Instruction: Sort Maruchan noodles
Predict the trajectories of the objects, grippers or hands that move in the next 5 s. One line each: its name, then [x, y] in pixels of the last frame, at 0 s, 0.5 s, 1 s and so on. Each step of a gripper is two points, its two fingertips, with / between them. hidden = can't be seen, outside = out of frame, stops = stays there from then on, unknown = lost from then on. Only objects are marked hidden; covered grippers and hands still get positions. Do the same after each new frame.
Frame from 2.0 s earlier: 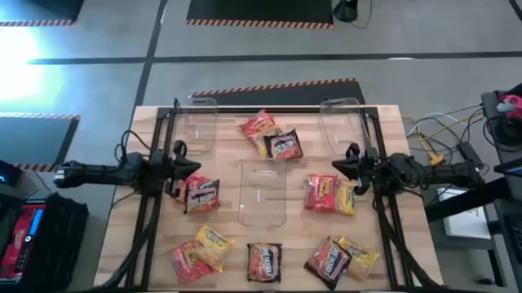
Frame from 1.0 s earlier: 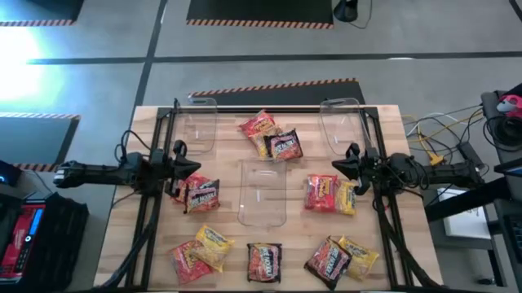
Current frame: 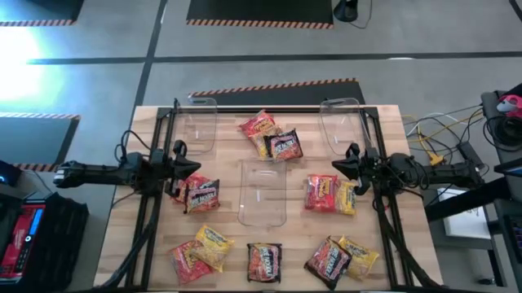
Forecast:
robot's left gripper: [202, 166]/[202, 166] [202, 166]/[202, 166] [202, 166]/[202, 166] [202, 166]/[202, 166] [202, 166]/[202, 166] [202, 166]/[202, 166] [202, 166]/[202, 166] [202, 166]/[202, 166] [202, 165]/[202, 165] [199, 161]/[199, 161] [197, 155]/[197, 155]
robot's right gripper: [326, 167]/[326, 167] [326, 167]/[326, 167] [326, 167]/[326, 167] [326, 167]/[326, 167] [326, 166]/[326, 166] [327, 159]/[327, 159] [332, 147]/[332, 147] [328, 141]/[328, 141] [322, 140]/[322, 140] [315, 144]/[315, 144] [307, 155]/[307, 155]

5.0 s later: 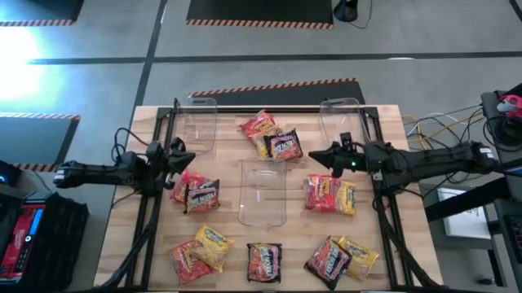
robot's left gripper: [197, 155]/[197, 155] [203, 152]/[203, 153] [212, 151]/[210, 156] [227, 156]/[227, 161] [235, 162]/[236, 166] [240, 160]/[240, 165] [246, 159]/[247, 165] [253, 162]/[254, 167] [269, 165]/[270, 170] [275, 168]/[276, 173] [281, 166]/[281, 171]
robot's right gripper: [307, 155]/[307, 155] [305, 158]/[306, 157] [312, 178]/[314, 178] [308, 188]/[310, 187] [310, 196]/[313, 196] [317, 205]/[319, 205] [329, 198]/[332, 197] [335, 198]/[339, 195] [333, 198]/[339, 194] [328, 195]/[335, 193] [330, 193]/[337, 191]

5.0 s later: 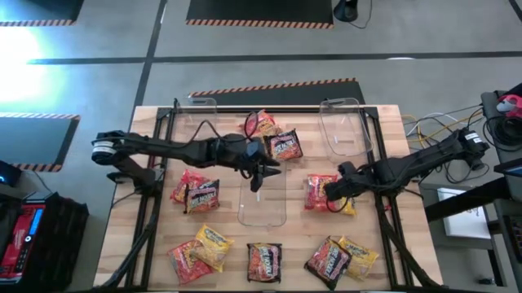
robot's left gripper: [281, 166]/[281, 171] [291, 167]/[291, 173] [304, 169]/[305, 175] [306, 178]/[306, 182] [305, 186]/[305, 189] [304, 191]/[304, 194] [304, 190]/[304, 194] [310, 173]/[310, 176] [291, 147]/[291, 151] [273, 128]/[274, 131] [265, 134]/[266, 136]
robot's right gripper: [330, 193]/[337, 191] [325, 193]/[332, 192] [322, 192]/[328, 190] [321, 192]/[327, 191] [319, 191]/[325, 190] [319, 193]/[325, 192] [317, 194]/[323, 193] [314, 184]/[320, 182] [307, 171]/[313, 170] [296, 164]/[302, 165] [289, 159]/[295, 160]

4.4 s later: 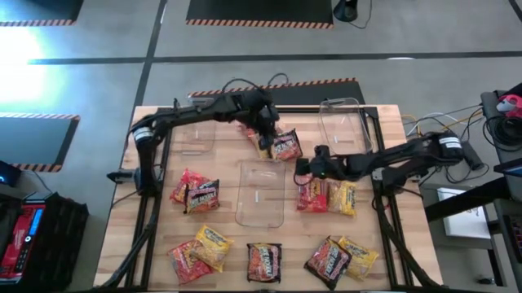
robot's left gripper: [275, 132]/[276, 135] [266, 131]/[267, 134] [264, 134]/[266, 138] [266, 140]/[267, 144] stops
robot's right gripper: [296, 164]/[302, 165] [290, 160]/[296, 161] [286, 156]/[292, 157] [287, 154]/[292, 156] [280, 151]/[286, 153] [283, 151]/[290, 153] [281, 155]/[287, 156] [291, 159]/[298, 160] stops

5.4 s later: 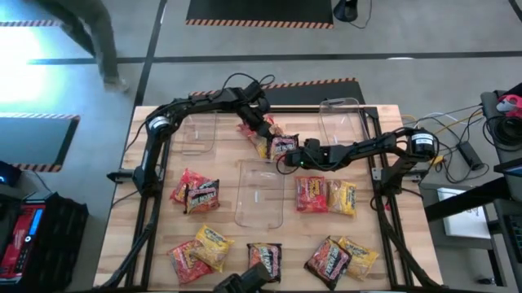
black noodle packet: [283, 149] [282, 149] [282, 150] [282, 150] [283, 149] [283, 149] [284, 149] [284, 150] [280, 145] [270, 132] [260, 118]
robot's left gripper: [269, 137]/[272, 139] [271, 141]/[274, 143] [269, 142]/[272, 144] [265, 139]/[268, 142] [269, 142]/[272, 144] [273, 143]/[276, 145] [274, 142]/[277, 144] [275, 142]/[277, 143] [274, 141]/[276, 143] [273, 130]/[275, 131] [257, 112]/[259, 113]

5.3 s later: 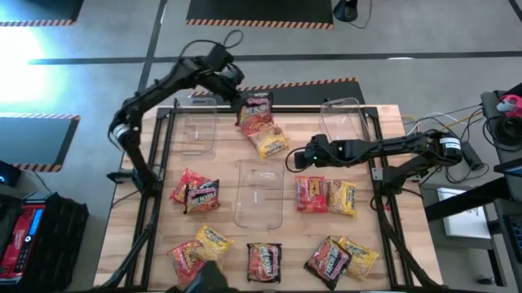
black noodle packet: [254, 110] [246, 116] [238, 121] [230, 127] [234, 130] [238, 133] [241, 137] [241, 144] [247, 160] [257, 174] [265, 184]
robot's left gripper: [244, 101]/[246, 103] [223, 105]/[226, 108] [215, 115]/[218, 117] [217, 122]/[219, 124] [222, 125]/[224, 127] [224, 127]/[226, 129] [228, 131]/[230, 134] [228, 135]/[230, 137] [233, 151]/[234, 154] [246, 165]/[246, 167] [256, 171]/[256, 174]
robot's right gripper: [302, 158]/[309, 157] [302, 158]/[309, 157] [302, 158]/[309, 157] [302, 158]/[309, 157] [302, 158]/[309, 157] [302, 158]/[309, 157] [298, 152]/[304, 152] [277, 143]/[281, 141] [271, 140]/[274, 137] [275, 155]/[276, 151] [275, 172]/[275, 167]

